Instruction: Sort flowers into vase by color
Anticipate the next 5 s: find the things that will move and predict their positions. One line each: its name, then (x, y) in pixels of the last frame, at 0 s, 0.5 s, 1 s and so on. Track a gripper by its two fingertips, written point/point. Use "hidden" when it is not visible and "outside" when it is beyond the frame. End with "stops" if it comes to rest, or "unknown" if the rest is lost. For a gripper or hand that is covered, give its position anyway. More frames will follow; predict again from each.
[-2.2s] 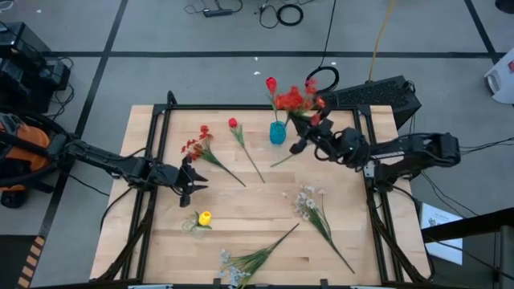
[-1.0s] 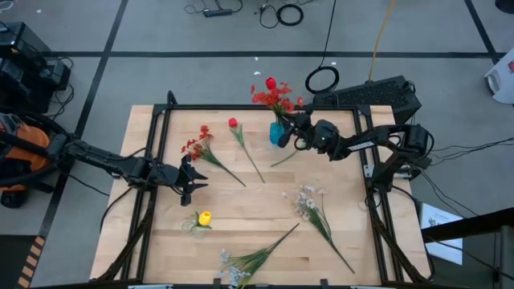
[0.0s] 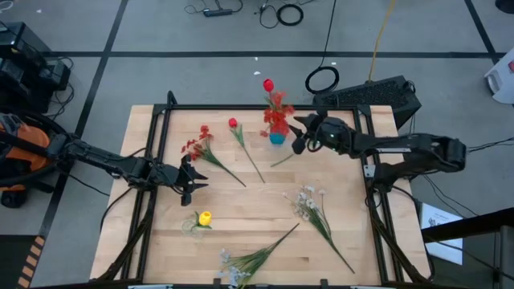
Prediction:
pale blue flower bunch: (250, 260) (250, 260) (250, 260) (250, 260) (250, 260) (250, 260) (247, 260) (243, 243) (244, 210) (245, 177) (238, 160)
robot's right gripper: (287, 125)/(293, 118) (293, 136)/(296, 131) (290, 162)/(290, 162) (273, 198)/(273, 197) (265, 233)/(264, 224) (269, 253)/(266, 241) (263, 260)/(261, 250) (267, 239)/(267, 239) (268, 199)/(268, 199) (260, 184)/(260, 184) (241, 164)/(241, 164)

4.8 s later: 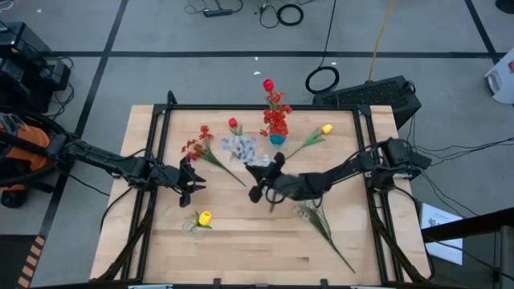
pale blue flower bunch: (245, 157) (227, 166) (209, 176) (208, 171) (207, 170) (208, 169) (209, 162) (191, 157) (177, 162) (178, 178) (183, 191)
robot's left gripper: (206, 181)/(206, 187) (215, 176)/(215, 182) (215, 181)/(214, 187) (215, 181)/(214, 187) (214, 181)/(213, 188) (214, 183)/(214, 185) (212, 180)/(212, 181) (195, 176)/(195, 176) (180, 190)/(180, 190) (180, 203)/(180, 203) (186, 213)/(186, 213)
robot's right gripper: (247, 167)/(247, 167) (234, 167)/(234, 166) (208, 180)/(208, 180) (206, 177)/(207, 177) (206, 178)/(206, 178) (206, 178)/(206, 178) (208, 175)/(211, 168) (224, 188)/(228, 179) (233, 184)/(237, 177) stops

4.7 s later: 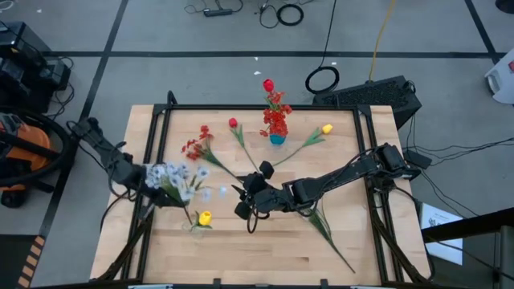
pale blue flower bunch: (178, 184) (186, 196) (193, 209) stops
robot's left gripper: (185, 206)/(185, 206) (186, 217)/(185, 219) (187, 218)/(184, 222) (184, 214)/(182, 217) (185, 204)/(183, 207) (189, 186)/(188, 189) (191, 189)/(191, 192) (194, 188)/(194, 192) (202, 178)/(202, 182) (206, 169)/(207, 172) (206, 170)/(207, 173)
robot's right gripper: (233, 184)/(237, 177) (233, 184)/(237, 176) (233, 184)/(237, 176) (233, 184)/(238, 177) (239, 184)/(243, 177) (251, 174)/(257, 169) (240, 170)/(245, 166) (236, 163)/(241, 159) (251, 170)/(256, 165) (260, 179)/(264, 174) (281, 184)/(286, 178)

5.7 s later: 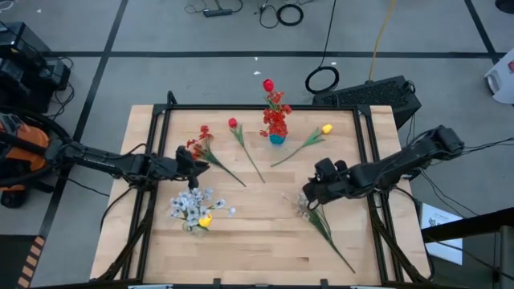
red flower bunch: (206, 153) (206, 153) (206, 153) (206, 153) (207, 152) (213, 146) (216, 124) (227, 106) (246, 97) (257, 92) (263, 96)
robot's left gripper: (209, 164)/(210, 167) (205, 149)/(211, 156) (221, 148)/(228, 153) (216, 158)/(225, 156) (215, 166)/(224, 164) (219, 160)/(219, 160) (215, 142)/(216, 142) (239, 125)/(240, 125) (246, 113)/(247, 113) (261, 110)/(261, 110) (271, 109)/(271, 110)
robot's right gripper: (309, 178)/(314, 174) (316, 170)/(321, 165) (316, 168)/(320, 163) (314, 168)/(318, 162) (315, 165)/(319, 160) stops

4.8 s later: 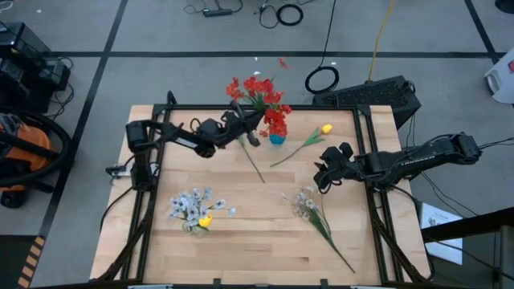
red flower bunch: (257, 94) (273, 98) (277, 102) (281, 105) (282, 108) (283, 111) stops
robot's left gripper: (265, 110)/(265, 110) (276, 110)/(276, 111) (278, 116)/(278, 117) (277, 117)/(279, 121) (276, 121)/(280, 127) (265, 122)/(269, 128) (246, 133)/(250, 139) (227, 146)/(229, 153) (215, 146)/(217, 153) stops
robot's right gripper: (315, 163)/(319, 158) (315, 163)/(319, 158) (315, 163)/(320, 158) (315, 163)/(320, 158) (316, 163)/(320, 158) (317, 163)/(322, 158) (316, 163)/(321, 158) (304, 149)/(309, 146) (301, 147)/(307, 145) (308, 138)/(314, 140) (303, 146)/(308, 149)

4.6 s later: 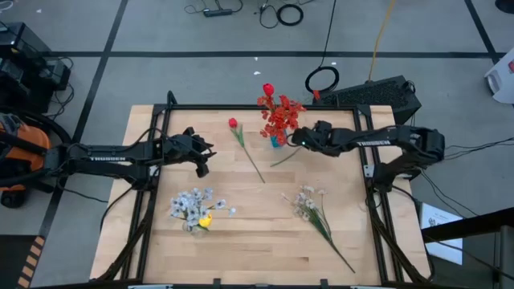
yellow tulip: (309, 141) (309, 142) (309, 143) (309, 143) (309, 143) (310, 143) (313, 140) (320, 131) (324, 124) (305, 130) (269, 161)
robot's right gripper: (305, 139)/(311, 141) (303, 147)/(309, 150) (311, 152)/(315, 153) (306, 144)/(309, 145) (305, 142)/(309, 143) (301, 146)/(308, 148) (310, 155)/(314, 155) (323, 152)/(323, 152) (325, 133)/(325, 133) (303, 144)/(303, 144) (267, 178)/(267, 178)

